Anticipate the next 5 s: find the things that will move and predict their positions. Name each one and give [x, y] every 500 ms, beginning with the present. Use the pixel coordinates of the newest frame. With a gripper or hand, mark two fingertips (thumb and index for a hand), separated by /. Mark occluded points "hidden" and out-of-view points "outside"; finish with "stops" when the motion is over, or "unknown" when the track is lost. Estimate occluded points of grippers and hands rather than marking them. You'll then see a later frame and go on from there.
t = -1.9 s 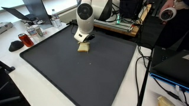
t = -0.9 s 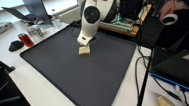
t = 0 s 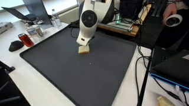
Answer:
white scraper with black markers: [88, 47] [87, 45] [86, 44] [86, 42] [91, 38] [99, 39] [103, 42] [107, 44] [107, 46] [104, 47] [100, 48]
white VR controller: [173, 20] [177, 13] [182, 6] [187, 0] hidden hidden hidden hidden hidden hidden hidden
gripper: [86, 41]/[86, 41] [86, 42]/[87, 42] [86, 43]/[86, 43] [83, 38]/[83, 38] [88, 34]/[89, 34] [95, 37]/[96, 37] [99, 40]/[100, 40] [102, 40]/[103, 41] [105, 42]/[105, 42] [102, 40]/[102, 40] [97, 37]/[98, 37]

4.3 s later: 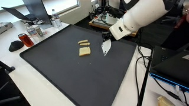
white scraper with black markers: [106, 47] [102, 48] [97, 48] [90, 49] [79, 49] [70, 48] [64, 45] [63, 40] [67, 34] [70, 28] [72, 21]
white VR controller: hidden hidden hidden [159, 25] [149, 16] [145, 7] [144, 1] hidden hidden hidden hidden
human hand: outside outside outside [162, 22]/[152, 24] [153, 13]/[145, 14] [150, 7]/[143, 8] outside outside outside outside outside
gripper: [103, 41]/[104, 41] [99, 38]/[99, 38] [98, 39]/[99, 40] [92, 42]/[93, 42] [82, 43]/[83, 43] [72, 43]/[72, 43] [68, 41]/[69, 41] [69, 38]/[69, 38] [73, 34]/[73, 34] [76, 30]/[76, 30] [78, 24]/[78, 24]

